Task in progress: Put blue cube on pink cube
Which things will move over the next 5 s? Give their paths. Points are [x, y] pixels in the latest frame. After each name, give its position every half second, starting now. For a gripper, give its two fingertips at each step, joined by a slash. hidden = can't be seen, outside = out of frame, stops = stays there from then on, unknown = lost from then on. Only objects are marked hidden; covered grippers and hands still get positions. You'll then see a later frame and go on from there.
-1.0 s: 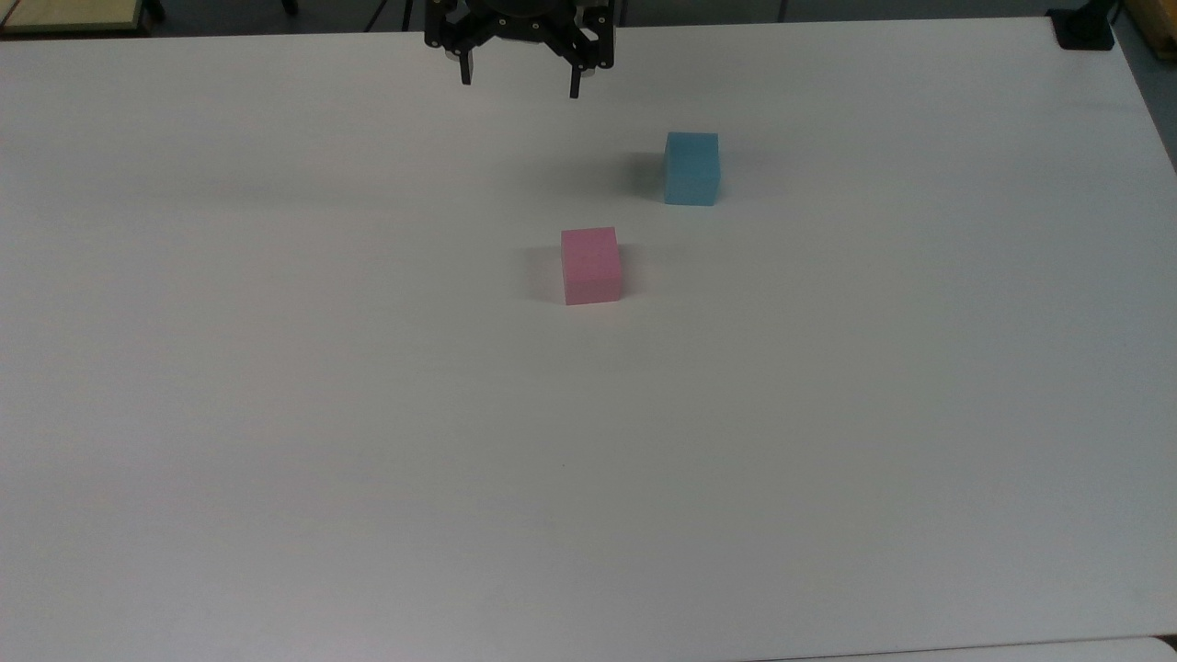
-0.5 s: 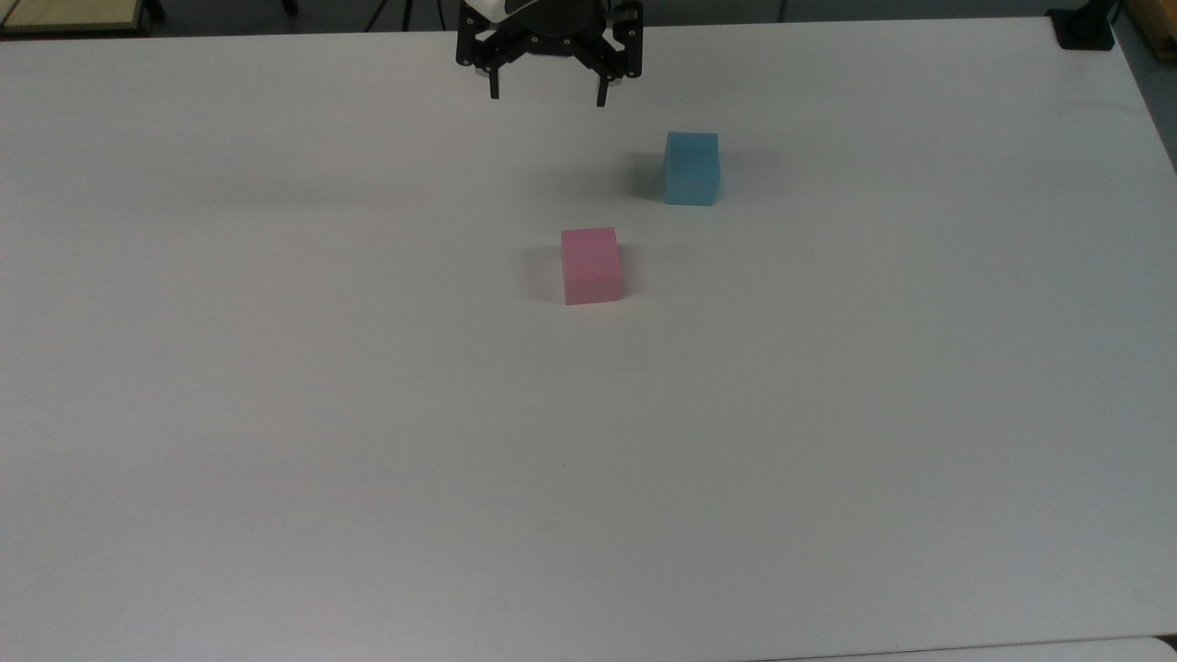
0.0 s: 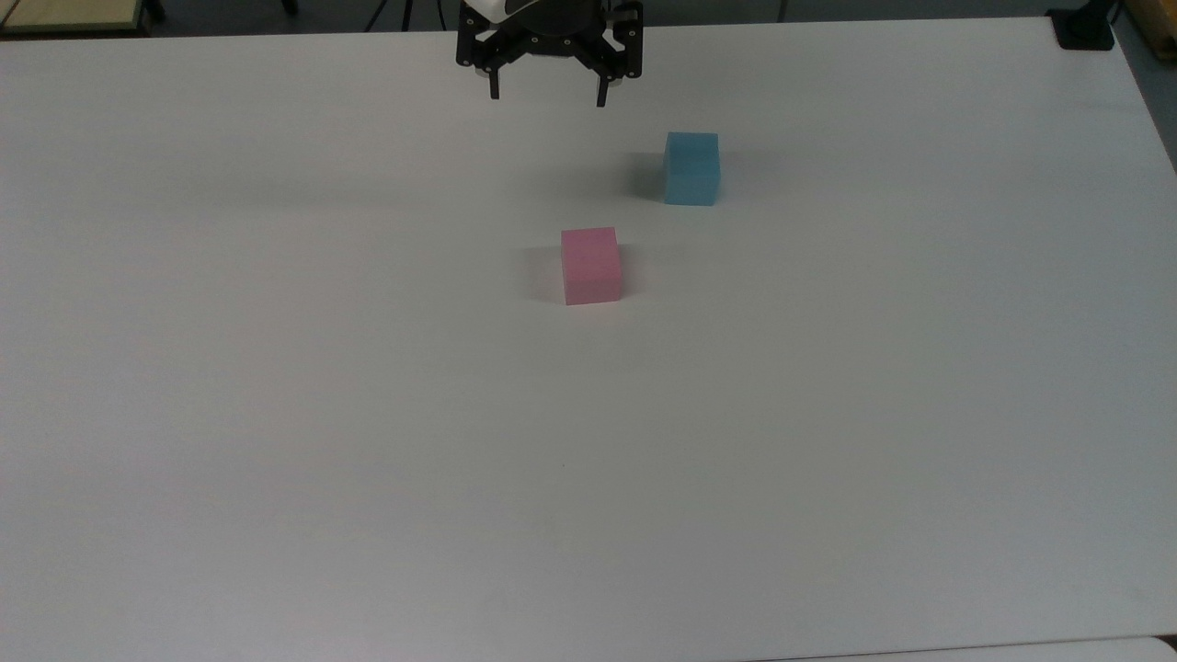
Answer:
black two-finger gripper: [495, 97]/[600, 105] [495, 97]/[600, 105] [519, 99]/[623, 105] [609, 105]/[701, 107] [662, 116]/[747, 114] [671, 148]/[752, 146] [671, 158]/[749, 158] [677, 161]/[736, 167] [670, 162]/[743, 164] stops

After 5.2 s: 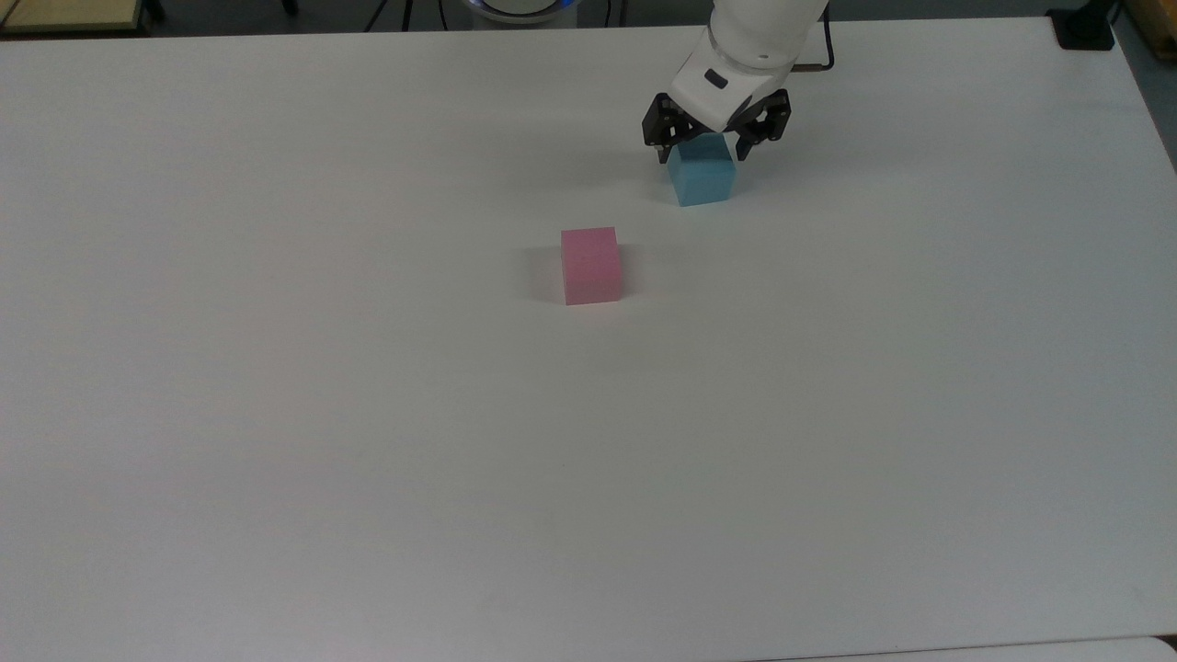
blue cube: [701, 167] [700, 168] [698, 162] [701, 80] [662, 67] [623, 124] [609, 196] [597, 239] [593, 247] stops
black two-finger gripper: [664, 162]/[741, 158] [655, 168]/[728, 160] [669, 162]/[726, 150] [666, 82]/[737, 66] [626, 67]/[700, 64] [586, 120]/[659, 129] [574, 191]/[641, 199] [565, 234]/[626, 239] [552, 240]/[625, 245] [541, 218]/[630, 226] [534, 171]/[631, 183]

